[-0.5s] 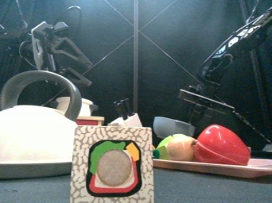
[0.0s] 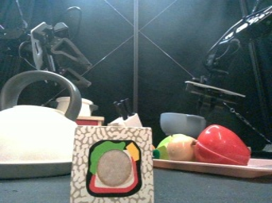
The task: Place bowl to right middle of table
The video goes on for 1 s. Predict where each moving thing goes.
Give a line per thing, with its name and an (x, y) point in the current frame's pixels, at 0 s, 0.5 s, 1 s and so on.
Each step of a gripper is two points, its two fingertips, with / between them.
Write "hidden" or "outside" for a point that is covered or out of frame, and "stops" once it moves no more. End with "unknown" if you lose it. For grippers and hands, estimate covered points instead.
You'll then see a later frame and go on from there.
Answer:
light blue bowl: (183, 126) (226, 117) (246, 134)
right gripper: (200, 122)/(204, 123) (244, 111)/(250, 112) (261, 128)/(267, 129)

